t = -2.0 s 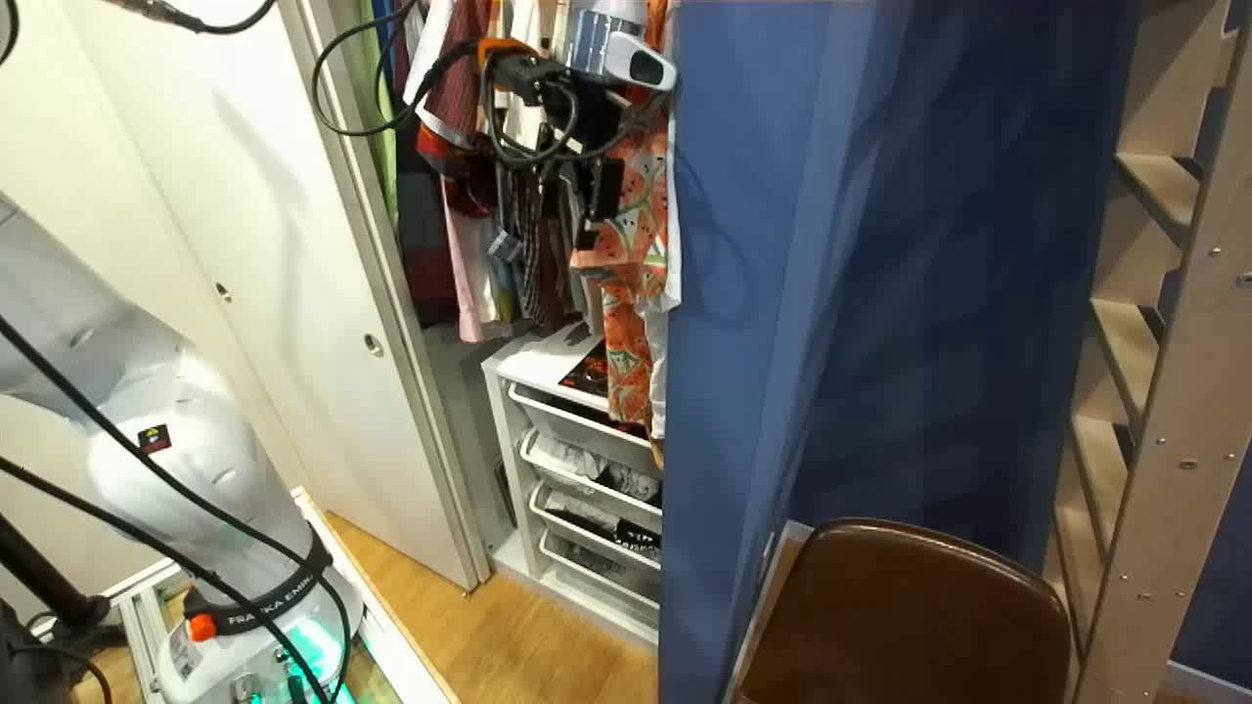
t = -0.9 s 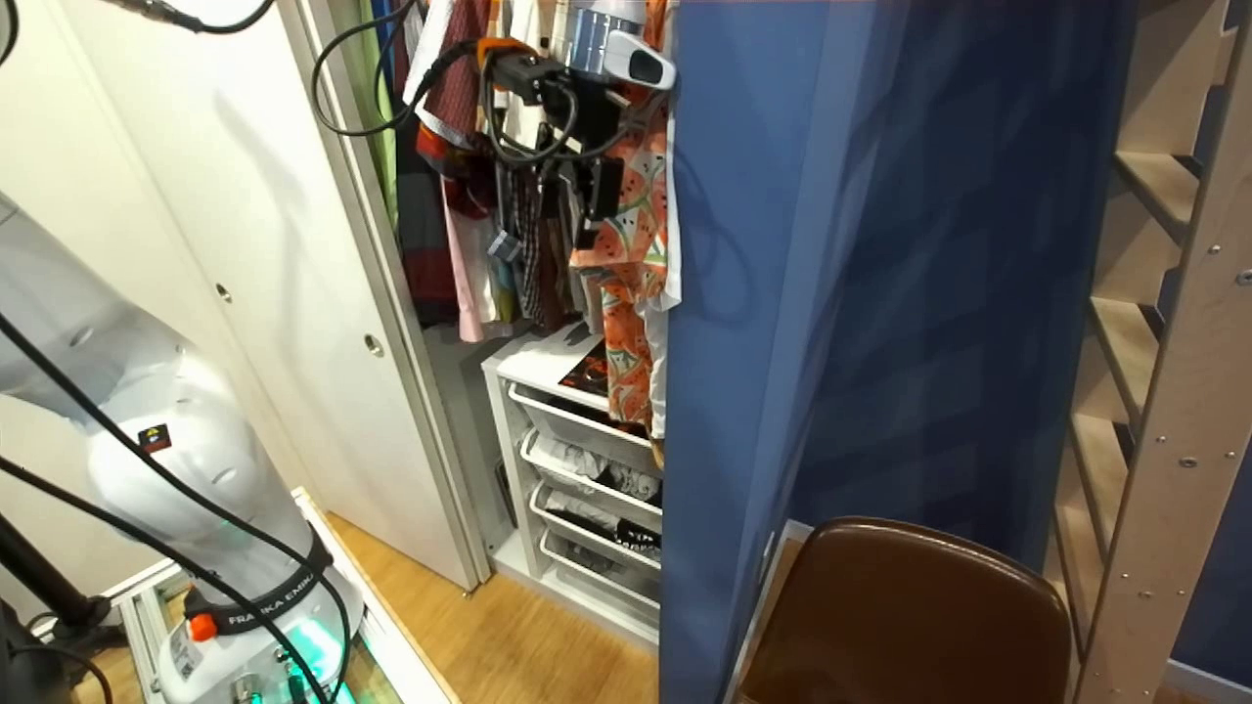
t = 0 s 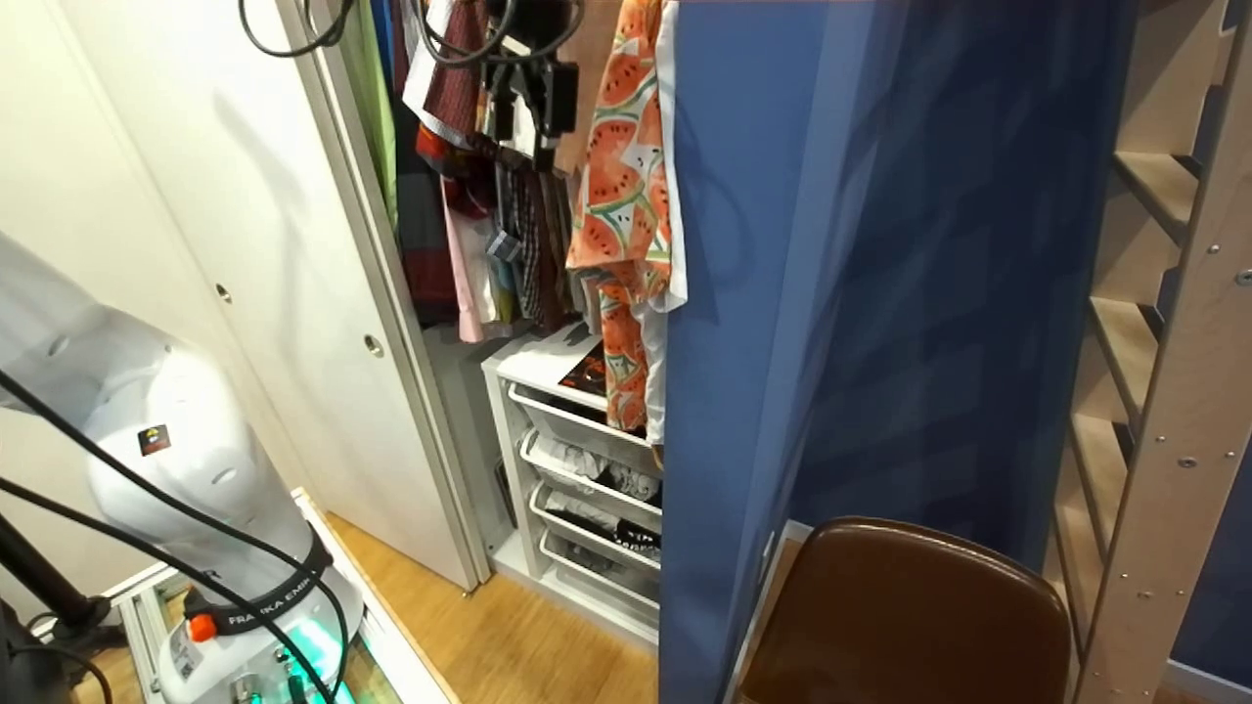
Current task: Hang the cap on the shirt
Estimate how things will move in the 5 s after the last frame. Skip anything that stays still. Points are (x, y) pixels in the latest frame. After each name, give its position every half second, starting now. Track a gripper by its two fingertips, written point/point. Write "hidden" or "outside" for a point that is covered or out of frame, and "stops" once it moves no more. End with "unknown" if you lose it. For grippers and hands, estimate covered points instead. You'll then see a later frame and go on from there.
gripper: (543, 170)/(507, 142) (525, 139)/(484, 117) (482, 48)/(454, 3) (475, 25)/outside outside outside outside outside outside outside outside

